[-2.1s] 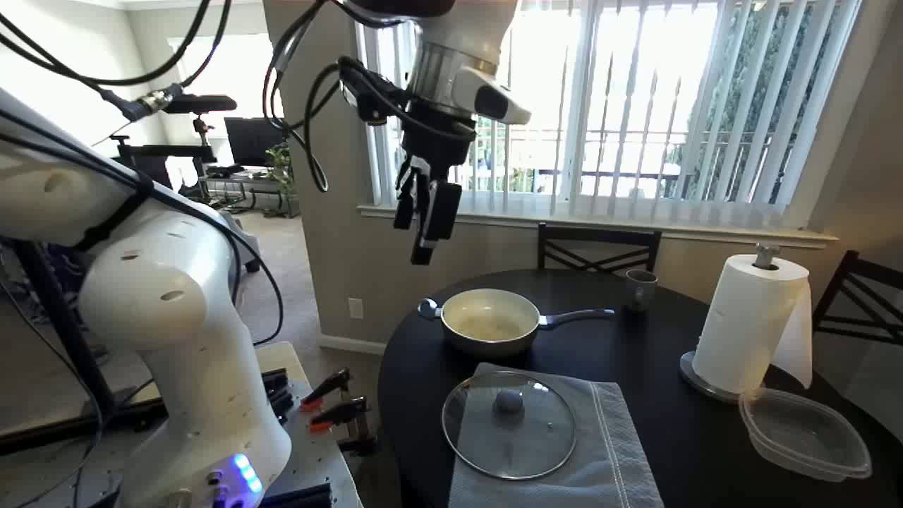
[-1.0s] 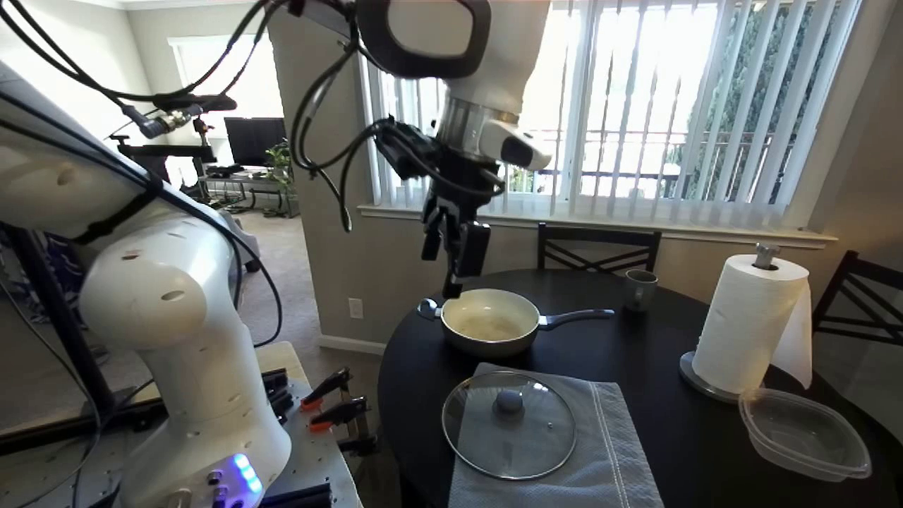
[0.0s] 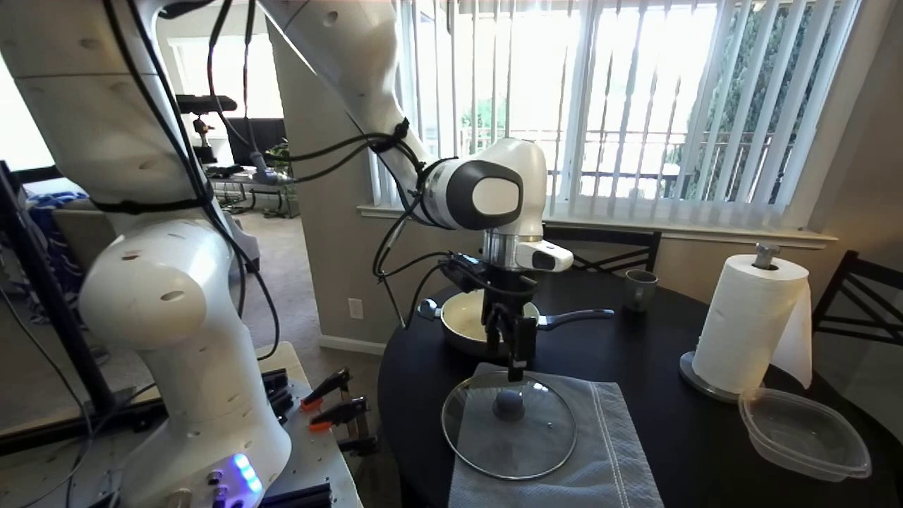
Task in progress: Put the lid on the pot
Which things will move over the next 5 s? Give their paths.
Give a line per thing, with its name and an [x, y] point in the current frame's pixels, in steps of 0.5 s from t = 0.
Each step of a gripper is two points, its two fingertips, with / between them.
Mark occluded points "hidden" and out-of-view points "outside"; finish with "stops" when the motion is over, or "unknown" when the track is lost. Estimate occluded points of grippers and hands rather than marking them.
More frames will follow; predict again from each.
gripper: [515, 379]/[494, 356] [517, 381]/[496, 357] [508, 402]/[485, 378] [502, 409]/[479, 385] [503, 421]/[481, 393] [506, 419]/[484, 389] [524, 420]/[501, 389] [525, 424]/[502, 393] [519, 426]/[496, 396] [514, 420]/[492, 392] [511, 418]/[491, 390]

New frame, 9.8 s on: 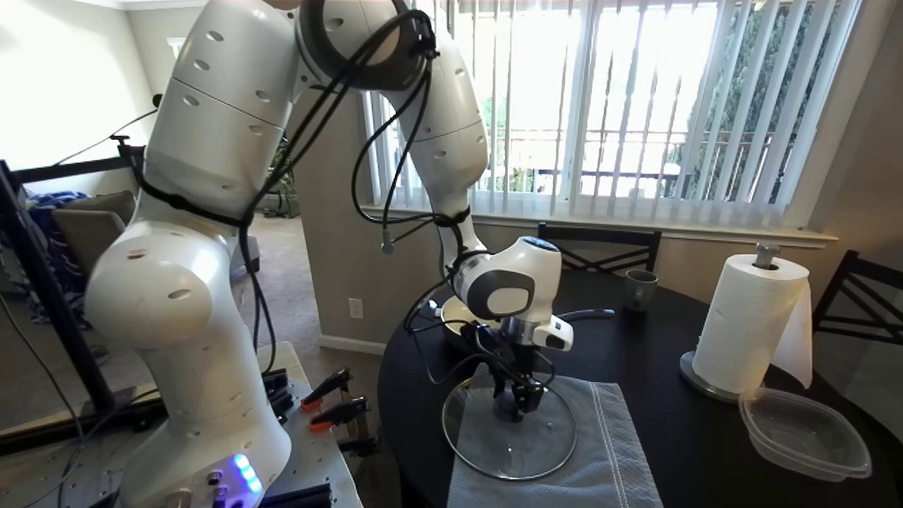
glass lid with knob: [509, 423] [509, 422] [500, 418] [495, 406] [485, 385] [480, 356] [481, 343] [487, 318] [485, 310] stops
gripper: [517, 421]/[499, 399] [517, 416]/[502, 399] [507, 412]/[493, 395] [501, 398]/[487, 383] [494, 376]/[480, 364] [489, 346]/[472, 337] [490, 333]/[473, 326] [495, 309]/[478, 305] [493, 303]/[476, 301] [500, 297]/[483, 295] [499, 301]/[484, 296]

